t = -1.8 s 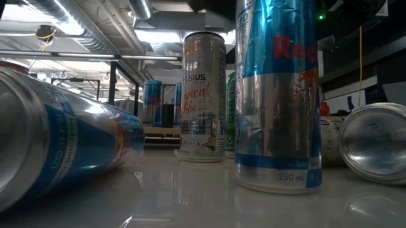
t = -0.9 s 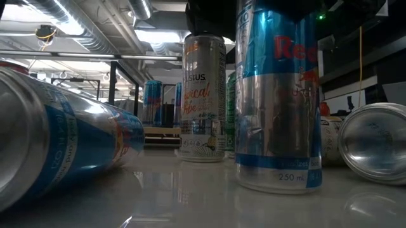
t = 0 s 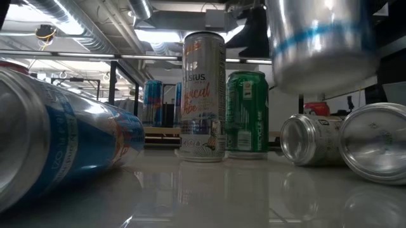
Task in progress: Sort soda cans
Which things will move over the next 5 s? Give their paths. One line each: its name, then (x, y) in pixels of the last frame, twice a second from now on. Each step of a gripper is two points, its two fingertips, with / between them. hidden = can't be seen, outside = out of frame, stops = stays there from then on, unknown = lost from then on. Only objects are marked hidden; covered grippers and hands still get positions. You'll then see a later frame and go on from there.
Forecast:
blue and silver Red Bull can: (319, 28) (285, 1) (241, 6) (200, 20) (181, 50) (161, 80) (156, 89) (154, 91) (153, 94) stops
robot's left gripper: outside outside outside (204, 16)/(199, 5) (184, 49)/(179, 39) (167, 73)/(163, 68) (163, 83)/(159, 79) stops
robot's right gripper: (227, 42)/(241, 52) (240, 28)/(256, 36) (245, 32)/(263, 38) stops

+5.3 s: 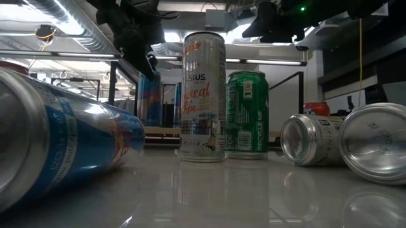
red Fanta can: (317, 125) (317, 125) (317, 125) (317, 125) (317, 125) (317, 125) (317, 125) (317, 125) (317, 125) (320, 124) (329, 123)
robot's left gripper: (160, 85)/(154, 80) (160, 86)/(155, 82) (161, 76)/(156, 71) (160, 52)/(159, 44) (162, 49)/(160, 39) stops
robot's right gripper: (244, 33)/(262, 39) (244, 33)/(262, 39) (244, 32)/(262, 38) (246, 26)/(263, 29) (287, 28)/(306, 33) (303, 70)/(324, 76) (302, 96)/(323, 102) (303, 106)/(324, 112) (303, 108)/(325, 114) (307, 112)/(323, 116) (325, 111)/(333, 116)

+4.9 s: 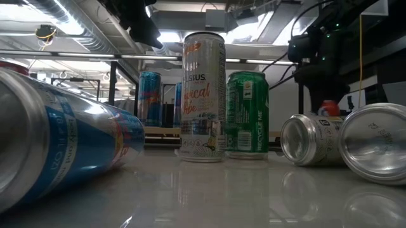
red Fanta can: (326, 124) (336, 123) (338, 124) stops
robot's right gripper: (319, 112)/(330, 116) (337, 111)/(335, 117) (340, 111)/(332, 117) (341, 111)/(332, 118) (330, 102)/(330, 110) (327, 98)/(343, 104) (329, 102)/(350, 107) (324, 109)/(345, 113) (324, 109)/(347, 113) (327, 109)/(351, 113) (330, 110)/(350, 112)

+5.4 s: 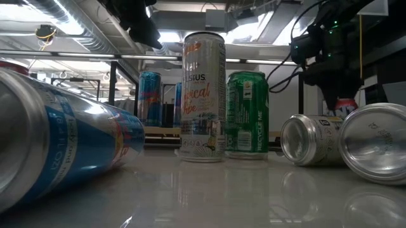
red Fanta can: (342, 124) (343, 124) (343, 124) (343, 124) (343, 124) (343, 124) (338, 121) (333, 106) (331, 92) (332, 81) (332, 71)
robot's right gripper: (334, 109)/(347, 112) (340, 108)/(340, 113) (341, 109)/(339, 113) (341, 109)/(339, 113) (341, 109)/(339, 113) (341, 109)/(340, 113) (336, 105)/(336, 109) (330, 88)/(332, 93) (334, 73)/(336, 81) (339, 61)/(336, 73) (332, 41)/(327, 61)

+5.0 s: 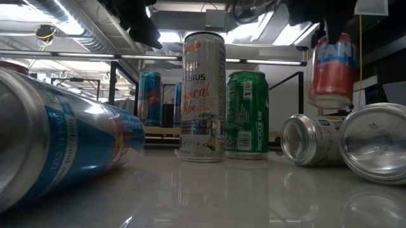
red Fanta can: (332, 71) (306, 64) (279, 57) (267, 67) (260, 94) (261, 103) (275, 105) (274, 105) stops
robot's right gripper: (332, 41)/(327, 61) (302, 32)/(299, 54) (278, 23)/(276, 46) (263, 35)/(263, 51) (258, 72)/(258, 80) (260, 79)/(258, 86) (272, 81)/(269, 88) stops

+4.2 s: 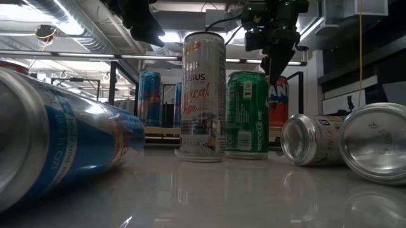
robot's left gripper: (165, 47)/(165, 37) (165, 47)/(165, 37) (165, 47)/(165, 37) (165, 46)/(165, 36) (165, 35)/(165, 13) (96, 49)/(100, 21) (24, 56)/(29, 42) (10, 51)/(11, 37) (11, 55)/(13, 46) (9, 60)/(11, 55) (3, 72)/(7, 70)
robot's right gripper: (272, 82)/(268, 88) (271, 82)/(268, 88) (271, 83)/(268, 89) (266, 65)/(262, 74) (246, 29)/(239, 47) (248, 15)/(236, 36) stops

